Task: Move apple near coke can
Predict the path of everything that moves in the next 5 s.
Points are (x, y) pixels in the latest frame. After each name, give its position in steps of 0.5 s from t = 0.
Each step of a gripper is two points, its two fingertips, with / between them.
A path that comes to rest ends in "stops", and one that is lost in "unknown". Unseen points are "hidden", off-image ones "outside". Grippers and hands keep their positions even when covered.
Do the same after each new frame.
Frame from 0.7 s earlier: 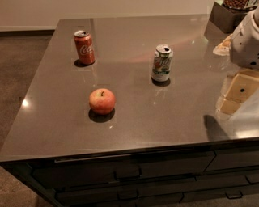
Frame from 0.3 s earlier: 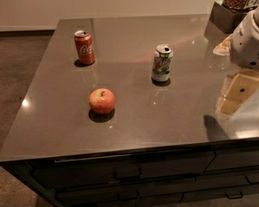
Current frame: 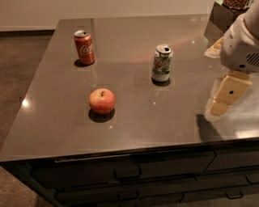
red apple: (102, 101) (102, 101) (102, 101) (102, 101) (102, 101) (101, 102) (100, 103) (94, 93) (91, 74) (91, 60) (92, 59)
robot gripper: (210, 118)/(206, 54) (178, 120)/(180, 61) (148, 120)/(152, 64) (122, 120)/(126, 68) (104, 123)/(106, 74) (101, 124)/(102, 82) (98, 116)/(98, 90) (93, 106)/(92, 80) (89, 85)/(90, 62) (87, 70)/(89, 49) (87, 68)/(91, 49)

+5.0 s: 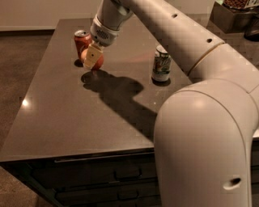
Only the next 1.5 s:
red apple: (92, 59) (90, 62) (89, 63) (88, 64)
robot gripper: (87, 68)/(91, 49) (85, 70)/(89, 51) (84, 72)/(88, 50) (82, 75)/(88, 47)

